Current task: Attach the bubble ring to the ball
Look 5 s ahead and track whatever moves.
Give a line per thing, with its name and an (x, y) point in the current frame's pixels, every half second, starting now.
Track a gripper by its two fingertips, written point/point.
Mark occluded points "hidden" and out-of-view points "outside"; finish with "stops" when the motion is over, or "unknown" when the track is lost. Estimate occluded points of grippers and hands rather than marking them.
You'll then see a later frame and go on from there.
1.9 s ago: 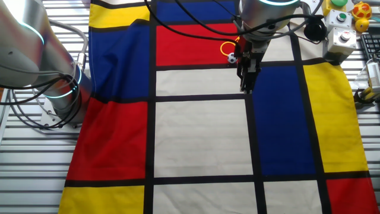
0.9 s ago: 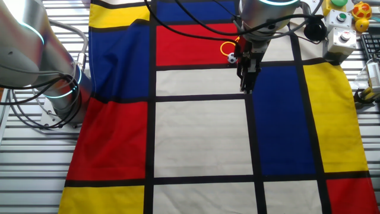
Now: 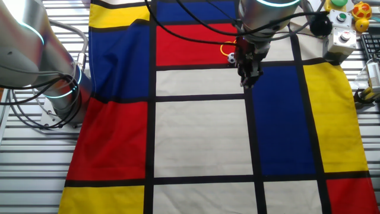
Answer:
gripper: (238, 68)/(245, 87) (241, 78)/(241, 79) (243, 73)/(243, 73) (249, 68)/(249, 68) (249, 69)/(249, 69) (248, 69)/(248, 69) (248, 69)/(248, 69) (248, 69)/(248, 69) (248, 69)/(248, 69) (248, 69)/(248, 69) (247, 63)/(247, 63)

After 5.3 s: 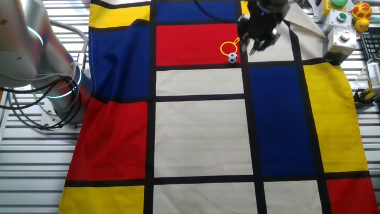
gripper: (248, 52)/(249, 52) (241, 35)/(250, 41) (239, 35)/(248, 41) (236, 37)/(245, 43) (235, 39)/(243, 45) (234, 39)/(243, 45) (236, 41)/(240, 44) (237, 42)/(239, 44) (240, 37)/(242, 39) (241, 38)/(243, 40) (242, 43)/(245, 45)

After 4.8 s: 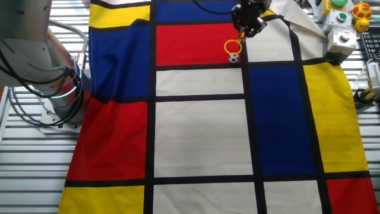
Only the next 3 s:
yellow bubble ring wand: (235, 43) (238, 50) (237, 54) stops
gripper: (241, 41)/(243, 43) (243, 47)/(246, 48) (242, 51)/(244, 52) (241, 52)/(244, 53) (240, 51)/(245, 54) (245, 45)/(247, 47) (245, 31)/(245, 31)

